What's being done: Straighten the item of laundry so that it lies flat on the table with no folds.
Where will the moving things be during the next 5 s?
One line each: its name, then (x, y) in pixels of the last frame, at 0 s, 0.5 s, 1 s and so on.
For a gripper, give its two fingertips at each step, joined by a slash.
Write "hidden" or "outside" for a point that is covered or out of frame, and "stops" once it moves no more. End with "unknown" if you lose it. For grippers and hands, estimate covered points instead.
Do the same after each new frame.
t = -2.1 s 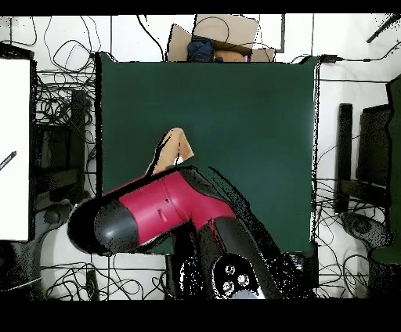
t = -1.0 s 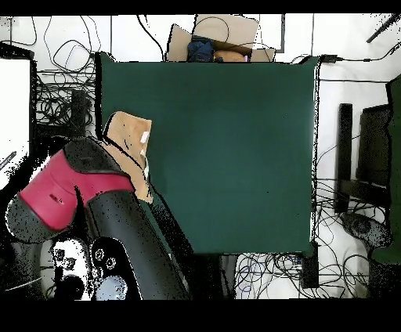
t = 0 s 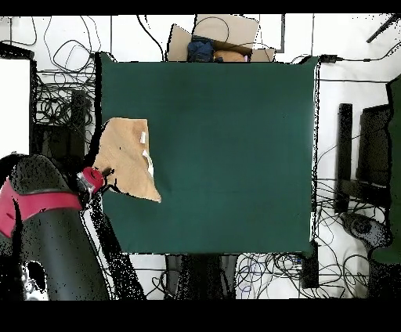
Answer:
tan towel: (127, 158) (115, 177) (97, 207) (93, 220) (90, 228) (89, 228) (90, 221) (98, 209) (111, 198) (117, 195) (121, 196)
gripper: (108, 173)/(108, 173) (97, 193)/(97, 193) (72, 225)/(72, 225) (67, 237)/(67, 237) (67, 248)/(67, 248) (65, 251)/(65, 251) (65, 243)/(65, 243) (78, 226)/(78, 226) (94, 212)/(94, 212) (109, 209)/(109, 209) (118, 208)/(118, 208)

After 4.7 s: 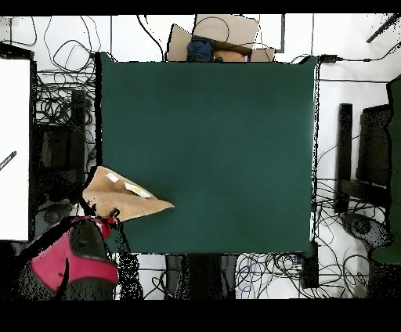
tan towel: (119, 196) (122, 195) (122, 192) (121, 192) (123, 191) (124, 190) (130, 190) (134, 192) (137, 191) (146, 186) (149, 186)
gripper: (114, 210)/(114, 210) (121, 204)/(121, 204) (131, 197)/(131, 197) (137, 203)/(137, 203) (142, 203)/(142, 203) (143, 202)/(143, 202) (141, 203)/(141, 203) (134, 209)/(134, 209) (137, 208)/(137, 208) (148, 198)/(148, 198) (147, 199)/(147, 199)

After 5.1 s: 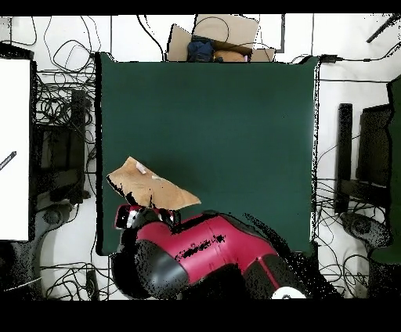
tan towel: (148, 187) (144, 191) (140, 190) (140, 190) (140, 192) (141, 192) (143, 192) (144, 191) (145, 193) stops
gripper: (145, 202)/(145, 202) (138, 206)/(138, 206) (134, 208)/(134, 208) (136, 208)/(136, 208) (137, 210)/(137, 210) (142, 214)/(142, 214) (155, 210)/(155, 210) (169, 206)/(169, 206) (174, 211)/(174, 211) (177, 214)/(177, 214) (177, 216)/(177, 216)

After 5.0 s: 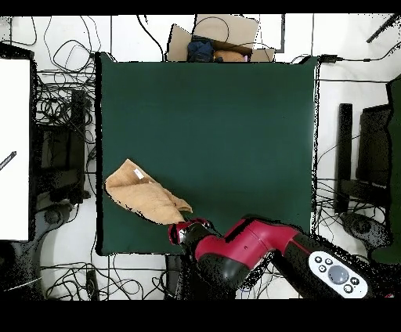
gripper: (178, 216)/(178, 216) (183, 224)/(183, 224) (178, 226)/(178, 226) (175, 220)/(175, 220) (171, 207)/(171, 207) (172, 197)/(172, 197) (176, 188)/(176, 188) (180, 179)/(180, 179) (181, 174)/(181, 174) stops

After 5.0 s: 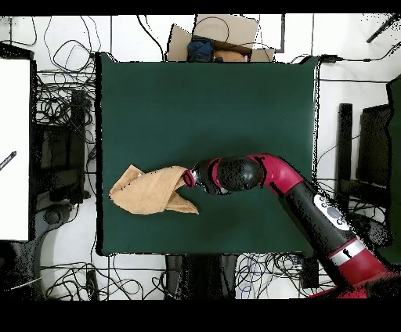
gripper: (181, 173)/(181, 173) (180, 173)/(180, 173) (183, 165)/(183, 165) (181, 167)/(181, 167) (180, 167)/(180, 167) (172, 162)/(172, 162) (162, 161)/(171, 153) (165, 162)/(173, 154) (167, 164)/(175, 156) (166, 164)/(174, 156) (166, 172)/(175, 164)

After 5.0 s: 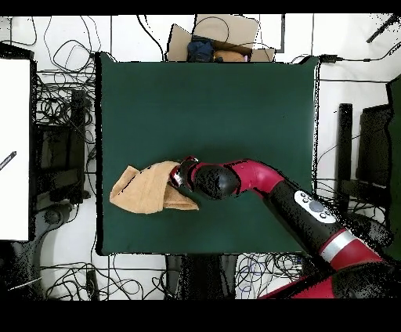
gripper: (166, 172)/(175, 164) (171, 181)/(179, 173) (177, 183)/(186, 176) (181, 187)/(189, 180) (184, 194)/(193, 187) (190, 196)/(198, 189) (189, 199)/(197, 192) (182, 196)/(190, 190) (178, 196)/(186, 189) stops

